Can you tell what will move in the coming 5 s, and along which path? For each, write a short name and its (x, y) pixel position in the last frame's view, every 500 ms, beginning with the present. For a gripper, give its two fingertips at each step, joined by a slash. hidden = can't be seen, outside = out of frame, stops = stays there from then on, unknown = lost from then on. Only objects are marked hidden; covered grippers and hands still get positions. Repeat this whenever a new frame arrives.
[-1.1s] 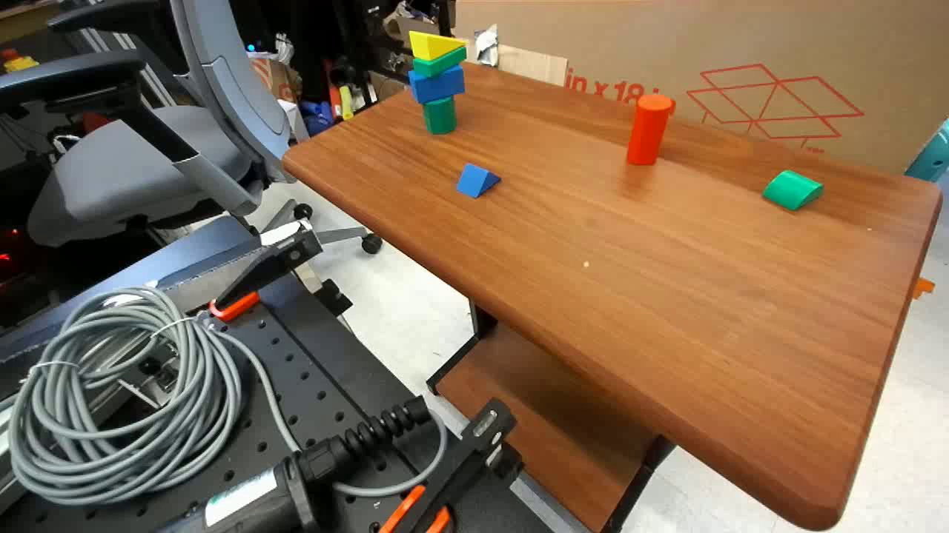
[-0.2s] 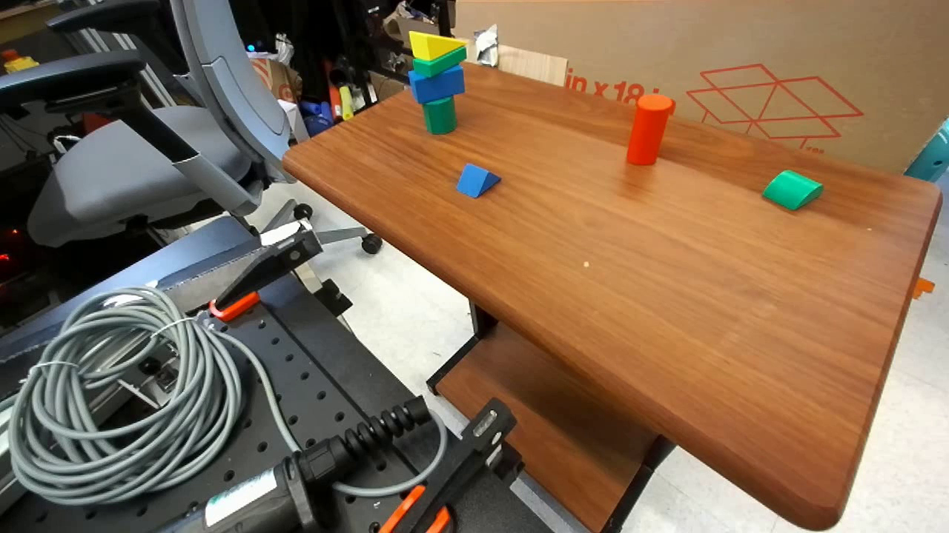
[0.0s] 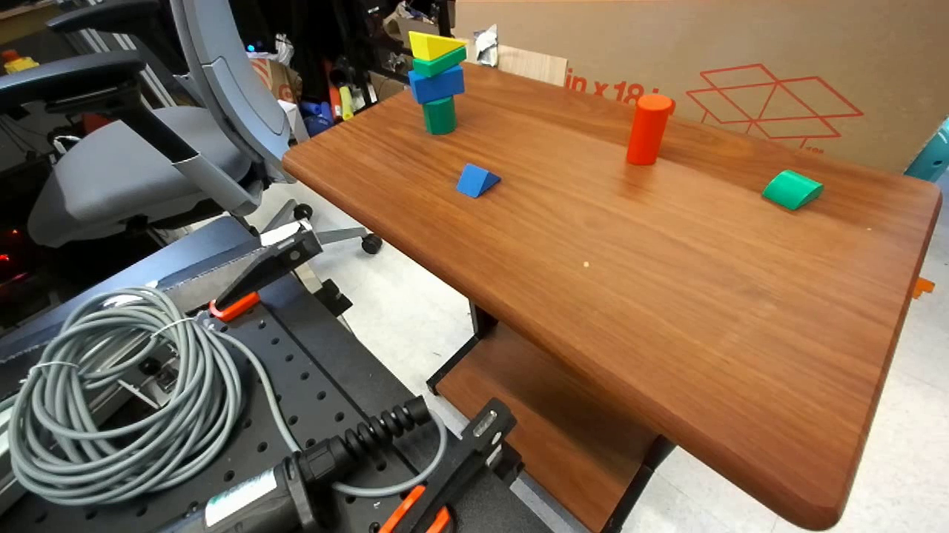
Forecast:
yellow wedge block: (433, 46) (433, 46) (433, 46) (433, 46) (433, 46) (433, 46) (433, 46) (432, 44) (430, 41) hidden (472, 0)
black two-finger gripper: outside outside outside outside outside (452, 34)/(396, 28) (448, 48)/(409, 41) (437, 56)/(418, 47) (434, 53)/(415, 44) outside (472, 18)/(449, 6)

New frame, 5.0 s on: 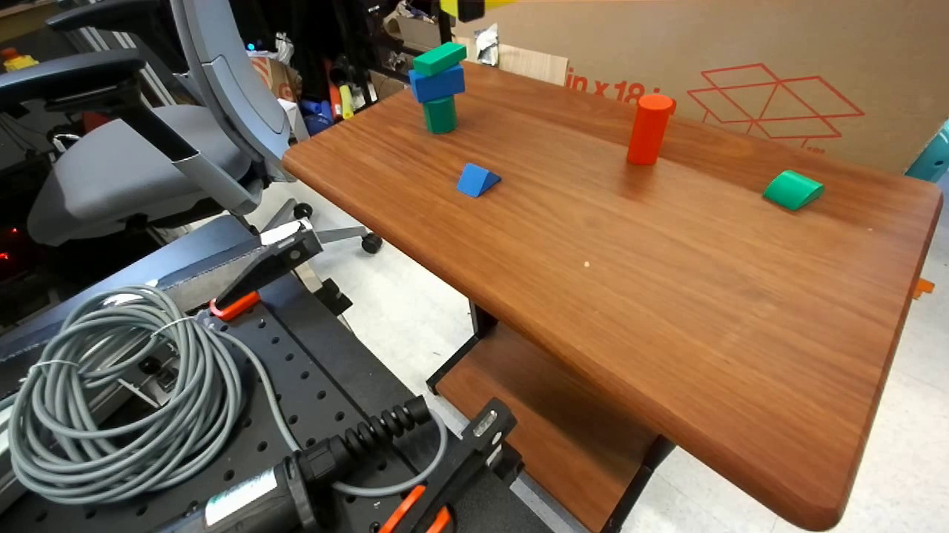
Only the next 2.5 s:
yellow wedge block: (472, 0) (537, 113) (578, 189) (597, 219) (606, 220) (614, 220)
black two-finger gripper: (472, 18)/(449, 6) (534, 137)/(508, 116) (576, 212)/(549, 190) (580, 209)/(542, 187) (553, 143)/(493, 118) (525, 77)/(443, 49)

